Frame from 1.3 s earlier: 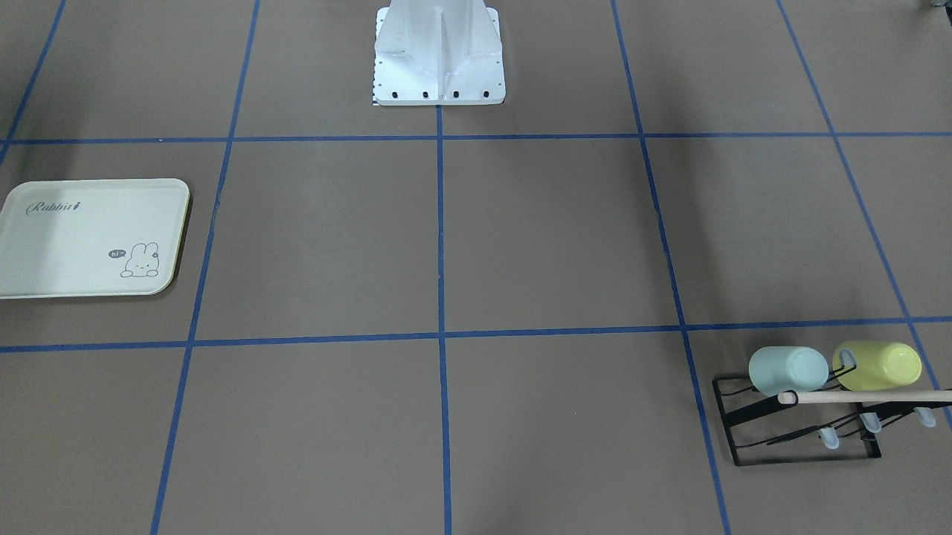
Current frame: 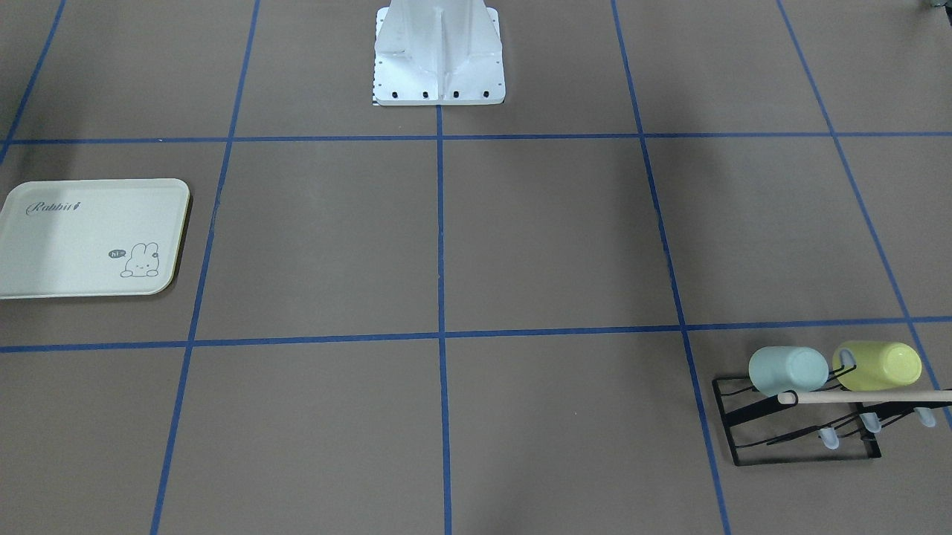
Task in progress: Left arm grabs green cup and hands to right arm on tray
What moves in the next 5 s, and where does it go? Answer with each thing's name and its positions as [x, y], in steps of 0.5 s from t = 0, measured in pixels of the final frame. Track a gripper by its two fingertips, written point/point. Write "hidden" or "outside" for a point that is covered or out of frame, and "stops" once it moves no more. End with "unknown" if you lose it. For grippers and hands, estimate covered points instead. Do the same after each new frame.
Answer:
robot's left gripper: outside outside outside [909, 308]/[846, 292] [861, 339]/[795, 333] [845, 351]/[780, 347] [834, 357]/[770, 353] [826, 361]/[762, 357] [826, 362]/[763, 358] [818, 364]/[768, 360] [818, 363]/[773, 359]

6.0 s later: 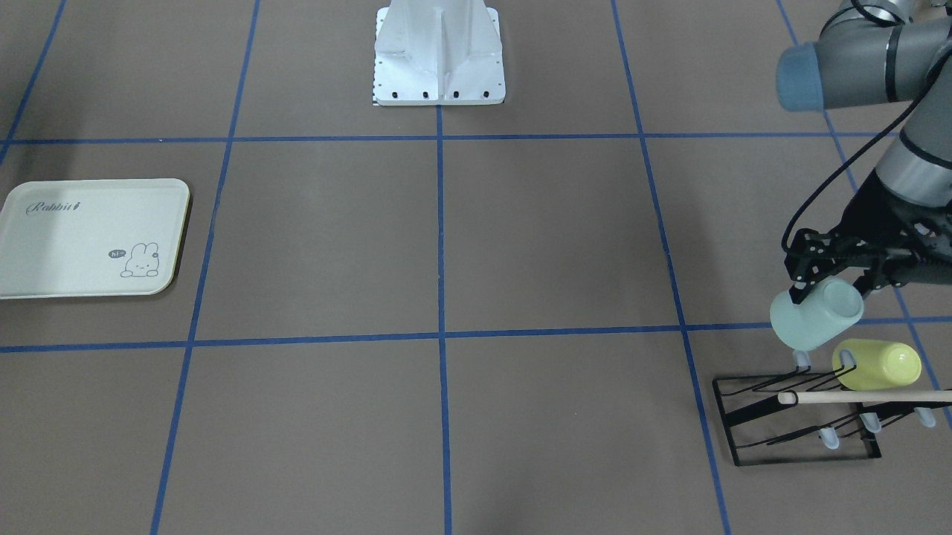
pale green cup: [817, 314] [817, 295] [784, 284] [747, 274] [711, 265] [627, 205] [563, 160] [520, 129] [477, 98] [466, 82] [456, 66]
robot's left gripper: [847, 302]/[797, 298] [847, 278]/[797, 277] [835, 279]/[789, 279] [800, 276]/[759, 276] [731, 251]/[702, 246] [638, 198]/[616, 184] [574, 149]/[556, 128] [530, 123]/[511, 101] [500, 105]/[480, 80] [476, 74]/[458, 48] [473, 67]/[459, 40]
robot's right gripper: outside outside outside outside outside [25, 204]/outside [48, 161]/[30, 193] [75, 113]/[69, 160] [146, 65]/[157, 126] [228, 34]/[248, 97] [270, 13]/[298, 75]

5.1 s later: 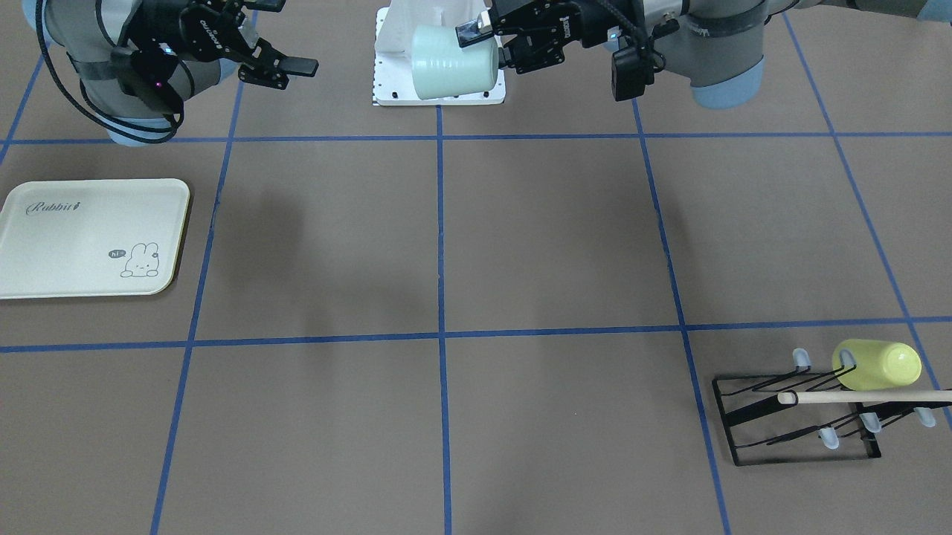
pale green cup: [454, 62] [454, 65] [454, 68] [453, 66] [452, 64] [452, 64] [452, 64] [451, 62] [451, 61] [441, 78] [432, 96]
robot's right gripper: [285, 7]/[314, 69] [351, 3]/[373, 63] [395, 8]/[408, 67] [404, 4]/[416, 65] [404, 9]/[415, 69] [398, 14]/[410, 75] [404, 11]/[415, 73] [423, 6]/[430, 64] [436, 17]/[439, 62] [441, 45]/[441, 51] [429, 52]/[429, 54]

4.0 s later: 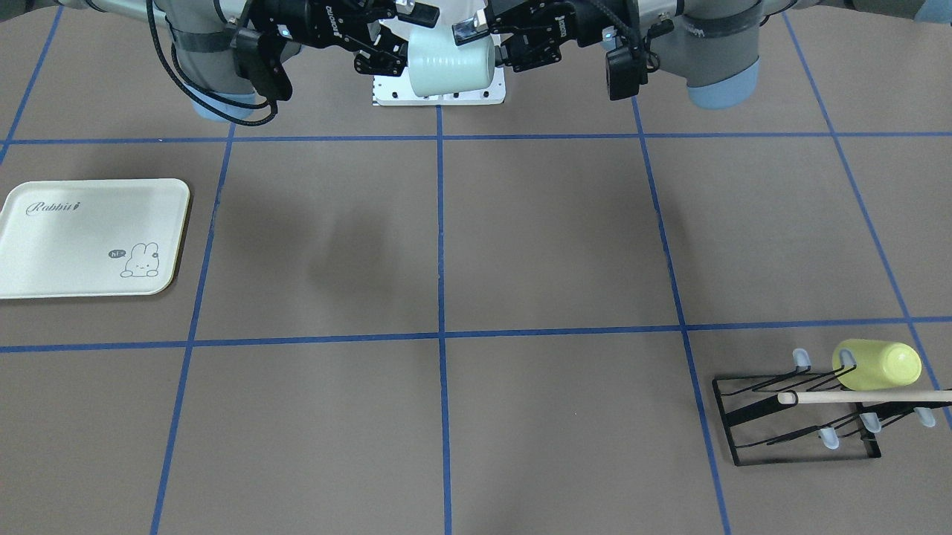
pale green cup: [451, 61] [441, 79] [431, 97] [388, 140] [303, 214] [224, 231] [150, 210] [94, 200] [67, 206] [46, 212] [50, 216]
robot's left gripper: [471, 68]/[455, 42] [478, 70]/[458, 35] [485, 76]/[463, 37] [498, 95]/[475, 59] [540, 151]/[510, 126] [631, 209]/[589, 194] [788, 238]/[732, 227] [950, 229]/[881, 216] outside outside outside
robot's right gripper: [436, 18]/[440, 62] [441, 47]/[441, 51] [428, 53]/[428, 55] [401, 136]/[400, 137] [317, 221]/[315, 221] [236, 236]/[234, 236] [161, 206]/[159, 205] [116, 197]/[114, 197] [79, 198]/[77, 198] [62, 211]/[60, 211] [74, 218]/[46, 218]

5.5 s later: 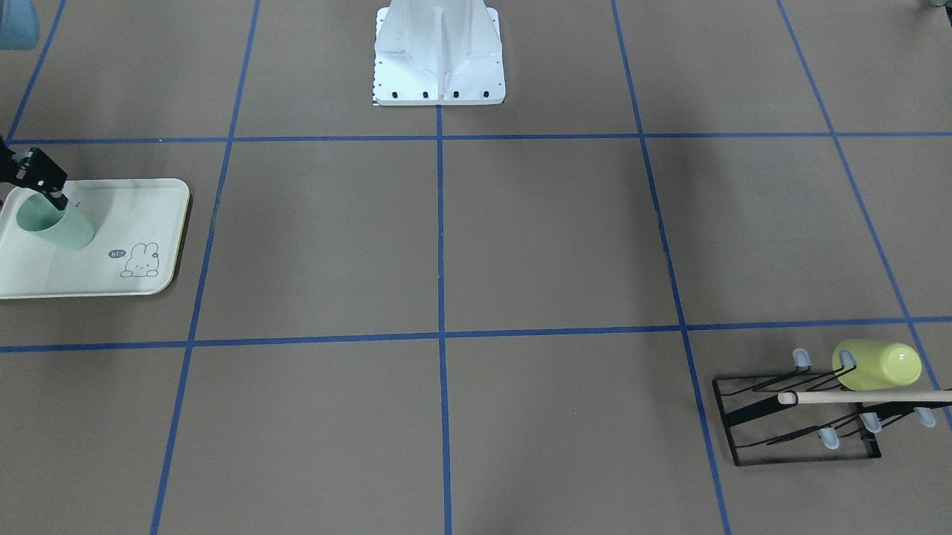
robot's right gripper: [59, 208]/outside outside outside outside stops

